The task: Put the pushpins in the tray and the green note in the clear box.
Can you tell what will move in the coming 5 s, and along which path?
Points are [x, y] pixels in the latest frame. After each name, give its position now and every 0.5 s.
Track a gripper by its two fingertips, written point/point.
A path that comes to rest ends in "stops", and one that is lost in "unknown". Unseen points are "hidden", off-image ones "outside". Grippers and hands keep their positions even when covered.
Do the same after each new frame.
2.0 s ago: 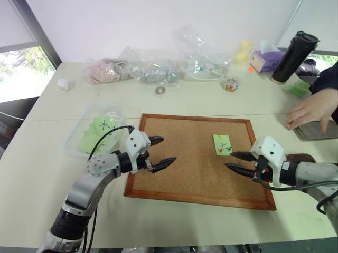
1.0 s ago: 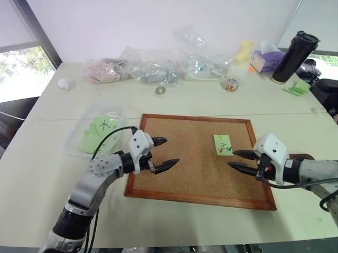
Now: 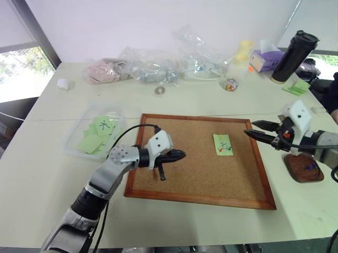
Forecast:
yellow pushpin: [220, 137] [220, 137] [218, 137] [215, 137] [229, 134] [268, 127] [303, 149] [296, 161] hidden hidden hidden
left gripper: [185, 153]/[186, 155] [180, 156]/[182, 158] [178, 157]/[179, 159] [175, 158]/[176, 160] [175, 158]/[176, 160] [177, 158]/[178, 161] stops
right gripper: [251, 123]/[244, 131] [229, 127]/[222, 135] [221, 130]/[215, 137] [216, 134]/[212, 139] [230, 133]/[228, 135] [269, 126]/[267, 128] [303, 147]/[302, 149] [296, 159]/[295, 161] [289, 159]/[272, 161] [261, 152]/[245, 158] [233, 144]/[217, 156]

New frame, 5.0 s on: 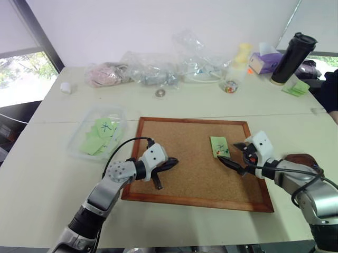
green pushpin: [227, 151] [248, 151] [274, 151] [300, 151] [296, 162] [303, 159] hidden [303, 159] stops
green note: [221, 147] [220, 147] [220, 147] [219, 147] [219, 147] [219, 147] [219, 147] [219, 147] [219, 147] [219, 148] [214, 144]
right gripper: [233, 144]/[217, 156] [252, 146]/[240, 155] [276, 147]/[269, 153] [301, 149]/[299, 151] [297, 161]/[295, 162] [303, 158]/[290, 156] [244, 136]/[232, 142] [220, 149]/[211, 158] [218, 150]/[213, 154] [217, 151]/[215, 153] [213, 148]/[211, 150]

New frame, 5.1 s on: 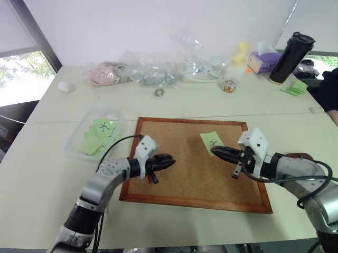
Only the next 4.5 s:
green pushpin: [302, 158] hidden hidden hidden hidden hidden [309, 161] hidden hidden hidden
red pushpin: [213, 149] [208, 147] [203, 146] [236, 142] [293, 138] [297, 153] [295, 164] hidden hidden hidden
green note: [213, 144] [208, 142] [203, 141] [195, 144] [189, 147] [190, 150] [188, 154] [154, 143] [112, 129] [97, 124]
left gripper: [173, 157]/[175, 161] [181, 141]/[186, 146] [195, 134]/[197, 136] [193, 136]/[194, 137] [186, 139]/[187, 140] [188, 143]/[189, 144] [187, 147]/[189, 148] [151, 134]/[154, 135] [107, 116]/[112, 118] [84, 112]/[98, 115]
right gripper: [212, 147]/[210, 150] [208, 145]/[205, 148] [202, 145]/[200, 148] [236, 141]/[233, 143] [294, 137]/[292, 138] [298, 152]/[295, 153] [297, 163]/[294, 164] [271, 150]/[257, 159] [219, 141]/[211, 159] [199, 135]/[193, 158]

